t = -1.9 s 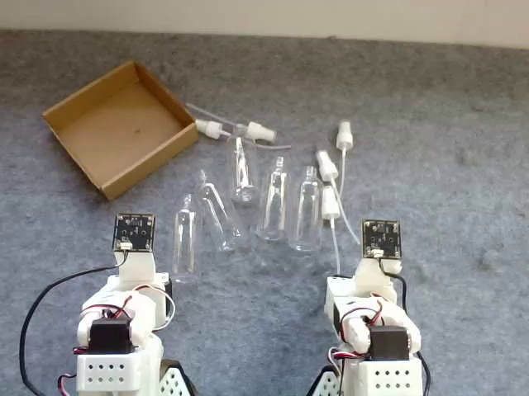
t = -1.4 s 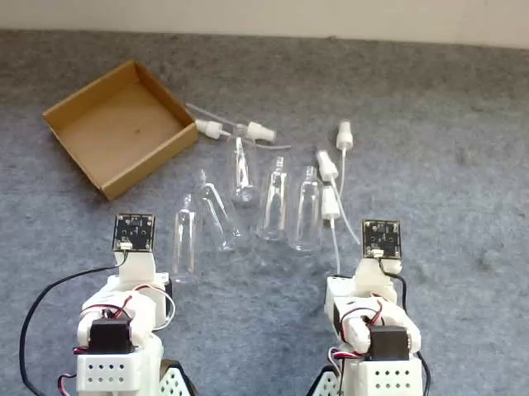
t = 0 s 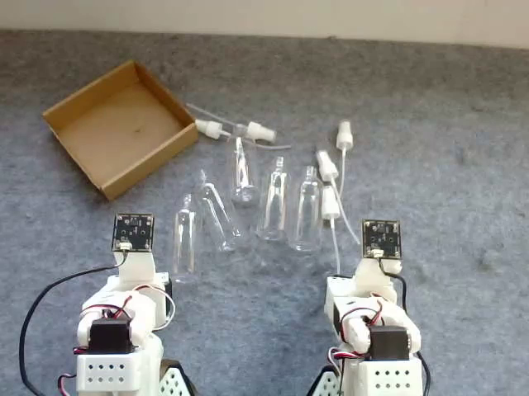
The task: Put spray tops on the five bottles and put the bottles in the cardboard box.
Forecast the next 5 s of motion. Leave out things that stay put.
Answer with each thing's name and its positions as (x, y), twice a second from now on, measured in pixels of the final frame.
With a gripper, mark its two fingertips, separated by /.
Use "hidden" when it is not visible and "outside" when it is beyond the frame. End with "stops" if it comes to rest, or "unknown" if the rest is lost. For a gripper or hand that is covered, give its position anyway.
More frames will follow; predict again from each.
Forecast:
clear plastic bottle: (186, 241) (186, 241) (186, 241) (186, 241) (186, 241) (186, 241) (184, 240) (179, 240) (175, 239) (174, 241) (175, 245)
left gripper: (135, 282)/(141, 282) (115, 265)/(122, 266) (96, 248)/(103, 249) (87, 233)/(93, 235) (126, 229)/(136, 231) (155, 234)/(192, 240) (163, 236)/(210, 244) (162, 236)/(204, 243) (161, 235)/(199, 242) (159, 237)/(199, 244) (158, 239)/(202, 249)

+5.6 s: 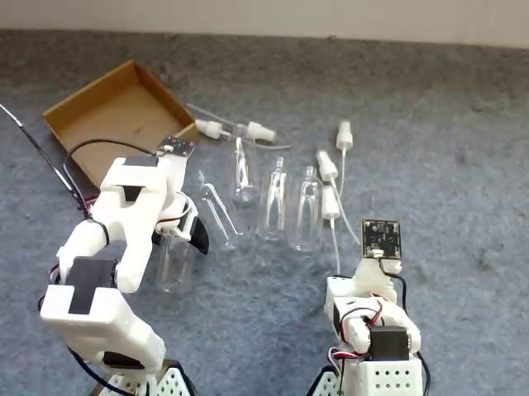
clear plastic bottle: (176, 250) (174, 251) (169, 248) (191, 235) (196, 245) (207, 223) (212, 211) (212, 210) (212, 214) stops
left gripper: (156, 242)/(206, 254) (156, 242)/(197, 252) (154, 241)/(192, 252) (176, 226)/(212, 237) (184, 228)/(227, 242) (185, 203)/(237, 219) (192, 189)/(249, 196) (192, 187)/(249, 195) (192, 192)/(249, 199) stops
right gripper: (345, 279)/(352, 279) (345, 279)/(352, 279) (345, 279)/(352, 279) (345, 279)/(352, 279) (345, 279)/(352, 279) (345, 279)/(352, 279) (345, 279)/(352, 279) (345, 279)/(352, 279) (347, 252)/(353, 252) (369, 233)/(375, 232) (367, 218)/(376, 216)

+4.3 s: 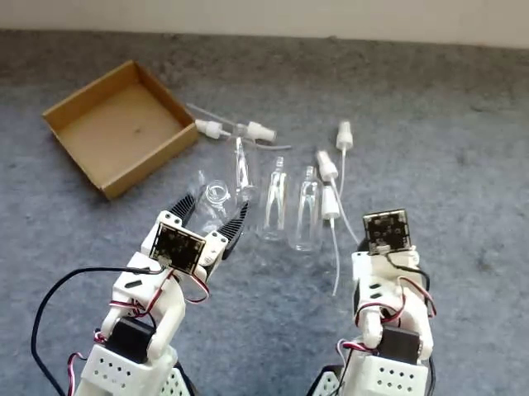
clear plastic bottle: (219, 214) (219, 214) (219, 214) (219, 214) (215, 215) (211, 217) (209, 218) (209, 218) (209, 218) (204, 219) (204, 219)
clear plastic bottle: (243, 167) (243, 167) (243, 167) (243, 167) (239, 167) (235, 166) (233, 165) (233, 165) (234, 165) (228, 164) (228, 164)
clear plastic bottle: (274, 202) (274, 202) (274, 202) (274, 202) (268, 202) (262, 202) (258, 202) (258, 202) (259, 202) (252, 201) (252, 201)
clear plastic bottle: (307, 212) (307, 212) (307, 212) (307, 212) (300, 212) (293, 212) (290, 212) (290, 212) (291, 213) (284, 213) (284, 213)
right gripper: (365, 240)/(370, 239) (376, 222)/(383, 220) (353, 211)/(367, 210) (329, 200)/(351, 199) (323, 203)/(347, 200) (318, 205)/(344, 202) (314, 207)/(340, 203) (315, 208)/(338, 205) (315, 209)/(335, 206) (313, 210)/(330, 207) (322, 206)/(339, 205)

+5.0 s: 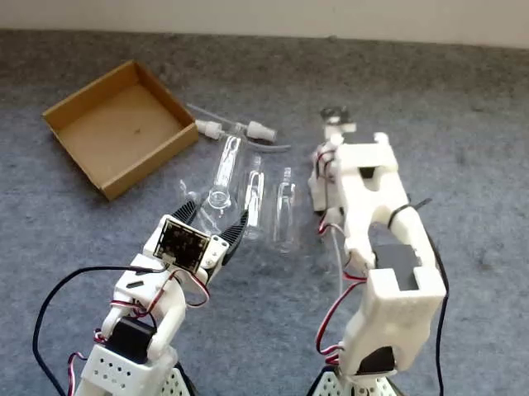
clear plastic bottle: (213, 219) (246, 241) (262, 254) (278, 266) (283, 273) (286, 278) (287, 279) (287, 279) (290, 274) (280, 258) (276, 253)
white spray top with tube: (334, 226) (347, 183) (357, 182) (366, 182) (362, 186) (355, 193) (350, 199) (347, 205) (338, 214) (310, 227) (298, 242)
left gripper: (194, 200)/(247, 209) (233, 219)/(285, 239) (249, 230)/(299, 256) (265, 240)/(312, 273) (271, 246)/(318, 282) (275, 251)/(321, 289) (276, 252)/(322, 290) (276, 252)/(322, 290) (280, 246)/(326, 284) (267, 231)/(315, 264) (262, 227)/(312, 258)
right gripper: (322, 206)/(339, 205) (336, 158)/(355, 157) (345, 161)/(372, 159) (354, 164)/(388, 161) (348, 171)/(386, 167) (340, 179)/(379, 174) (335, 186)/(373, 180) (333, 192)/(370, 187) (325, 202)/(358, 198) (296, 218)/(331, 212) (284, 239)/(312, 225)

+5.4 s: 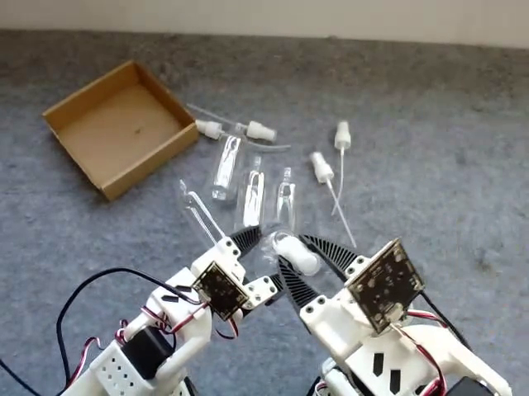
clear plastic bottle: (274, 252) (274, 250) (246, 226) (222, 207) (220, 183) (236, 168) (259, 161) (273, 159) (273, 167) (259, 165) (204, 124)
white spray top with tube: (293, 254) (282, 239) (251, 212) (223, 192) (221, 161) (240, 141) (262, 133) (276, 130) (274, 140) (256, 142) (197, 101)
left gripper: (260, 226)/(312, 257) (260, 224)/(312, 255) (226, 204)/(281, 225) (197, 186)/(259, 197) (194, 161)/(258, 170) (214, 145)/(274, 155) (238, 137)/(295, 147) (254, 136)/(310, 148) (254, 146)/(314, 160) (239, 147)/(300, 158) (180, 112)/(238, 117)
right gripper: (279, 256)/(300, 235) (278, 265)/(312, 230) (309, 252)/(347, 227) (302, 241)/(332, 229) (289, 232)/(303, 227) (283, 222)/(289, 219) (275, 212)/(282, 208) (271, 206)/(278, 201) stops

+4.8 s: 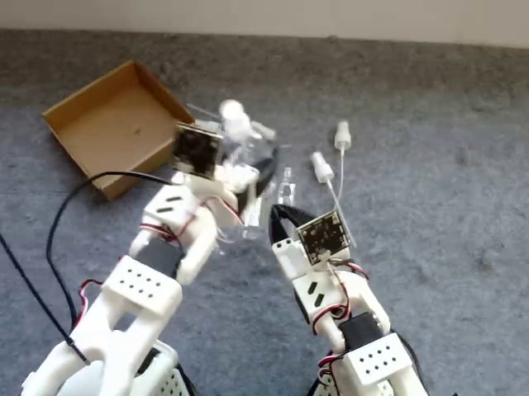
clear plastic bottle: (240, 152) (150, 83) (124, 62) (116, 59) (116, 62) (116, 64) (119, 68) (123, 73) (126, 78) stops
white spray top with tube: (236, 129) (139, 60) (117, 40) (107, 40) (108, 42) (108, 45) (112, 48) (116, 51) (120, 54) stops
left gripper: (217, 135)/(278, 146) (124, 76)/(178, 73) (101, 61)/(148, 56) (93, 55)/(136, 49) (93, 58)/(137, 52) (94, 61)/(137, 55) (95, 66)/(141, 62) (96, 72)/(147, 71) (98, 78)/(152, 79) (90, 88)/(148, 88) (82, 99)/(143, 97)

